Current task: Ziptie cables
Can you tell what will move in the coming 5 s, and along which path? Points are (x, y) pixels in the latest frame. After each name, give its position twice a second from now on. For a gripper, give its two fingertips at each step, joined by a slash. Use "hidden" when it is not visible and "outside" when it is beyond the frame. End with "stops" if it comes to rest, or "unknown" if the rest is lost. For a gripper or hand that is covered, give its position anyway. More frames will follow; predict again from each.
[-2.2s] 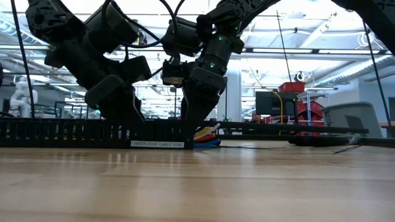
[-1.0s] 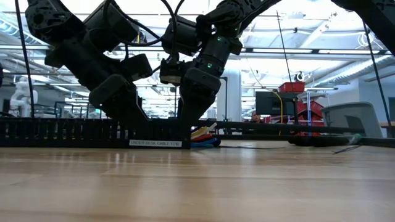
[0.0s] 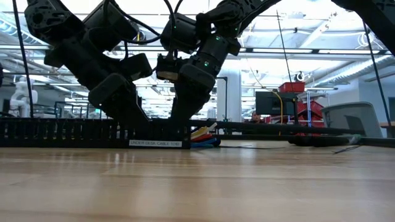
long black duct cover: (268, 127) (264, 126) (265, 127) (268, 127) (268, 127) (267, 127) (263, 127) (262, 126) stops
robot's left gripper: (155, 132)/(154, 133) (153, 134)/(153, 133) (150, 135)/(147, 133) (134, 143)/(129, 144) (144, 142)/(143, 143) (145, 142)/(143, 143) (143, 144)/(141, 145) (144, 143)/(142, 144) (147, 141)/(143, 143) (150, 138)/(147, 141) (150, 138)/(147, 141)
robot's right gripper: (171, 130)/(171, 132) (171, 130)/(172, 132) (172, 130)/(172, 133) (175, 131)/(175, 134) (175, 131)/(175, 134) (175, 131)/(175, 134) (171, 130)/(171, 132) (165, 127)/(166, 129) (161, 128)/(162, 131) (158, 127)/(159, 129) (158, 127)/(159, 130)

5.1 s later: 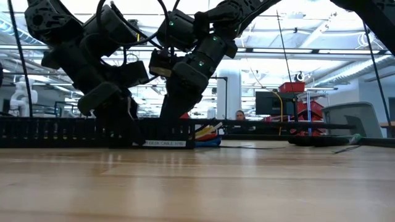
robot's left gripper: (149, 139)/(146, 142) (149, 139)/(144, 143) (148, 134)/(142, 137) (143, 120)/(137, 121) (140, 122)/(135, 120) (135, 138)/(131, 137) (143, 142)/(141, 142) (145, 139)/(144, 141) (148, 137)/(147, 139) stops
robot's right gripper: (158, 127)/(159, 130) (159, 128)/(159, 131) (161, 134)/(161, 136) (161, 136)/(161, 138) (162, 137)/(162, 138) (161, 137)/(162, 138) (161, 136)/(162, 138) (160, 136)/(161, 137) (159, 135)/(160, 136) (155, 131)/(156, 133) (163, 139)/(163, 140)

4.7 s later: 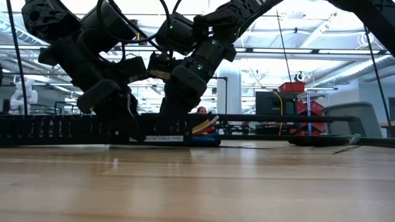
long black duct cover: (255, 118) (263, 126) (263, 126) (263, 126) (263, 126) (263, 126) (263, 126) (263, 126) (262, 125) (260, 125) (252, 125)
robot's left gripper: (151, 134)/(148, 138) (150, 134)/(147, 135) (149, 121)/(146, 119) (143, 122)/(140, 120) (145, 128)/(143, 125) (145, 132)/(142, 131) (146, 130)/(145, 130) (151, 126)/(150, 125) (150, 127)/(148, 127) (148, 128)/(146, 128) (147, 129)/(145, 129)
robot's right gripper: (154, 131)/(155, 133) (164, 148)/(165, 149) (165, 151)/(166, 152) (166, 152)/(166, 152) (165, 152)/(166, 152) (165, 152)/(166, 152) (164, 151)/(165, 151) (163, 151)/(164, 151) (163, 151)/(164, 151) (160, 150)/(162, 150) (154, 147)/(155, 147)

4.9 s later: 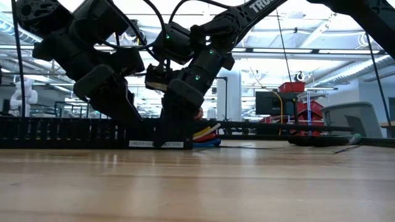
robot's left gripper: (147, 129)/(145, 129) (147, 130)/(145, 130) (146, 131)/(144, 131) (132, 141)/(127, 143) (115, 145)/(105, 148) (120, 140)/(112, 140) (126, 135)/(121, 136) (137, 129)/(134, 130) (134, 131)/(131, 132) (136, 130)/(133, 131) (137, 129)/(134, 131)
robot's right gripper: (155, 147)/(156, 148) (152, 146)/(153, 146) (155, 147)/(156, 147) (155, 147)/(156, 148) (156, 147)/(157, 148) (156, 148)/(157, 148) (156, 148)/(157, 148) (155, 147)/(156, 147) (155, 147)/(156, 147) (153, 146)/(154, 146) (142, 140)/(144, 140)

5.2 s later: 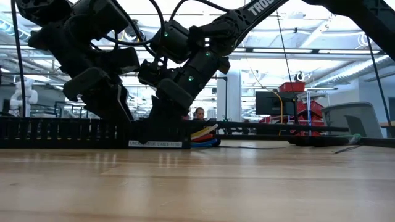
robot's right gripper: (140, 139)/(143, 139) (143, 138)/(147, 140) (148, 140)/(152, 142) (152, 130)/(155, 134) (162, 123)/(164, 127) (167, 122)/(168, 127) (167, 123)/(168, 127) (164, 122)/(165, 125) (158, 118)/(159, 123) stops

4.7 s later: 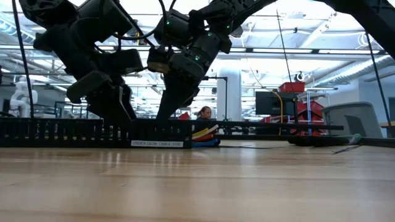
long black duct cover: (240, 124) (241, 124) (240, 123) (240, 124) (240, 124) (239, 123) (235, 121) (234, 121) (245, 123) (256, 123) (257, 124)
robot's left gripper: (139, 129)/(135, 132) (135, 131)/(129, 136) (116, 138)/(105, 146) (126, 118)/(122, 118) (129, 126)/(125, 127) (129, 127)/(125, 129) (133, 125)/(130, 126) (133, 125)/(130, 127) (137, 122)/(131, 129) (129, 118)/(118, 123) (125, 127)/(110, 132)
robot's right gripper: (157, 118)/(158, 123) (157, 118)/(158, 123) (158, 118)/(158, 123) (158, 118)/(158, 122) (159, 119)/(159, 123) (158, 118)/(158, 123) (150, 114)/(151, 118) stops

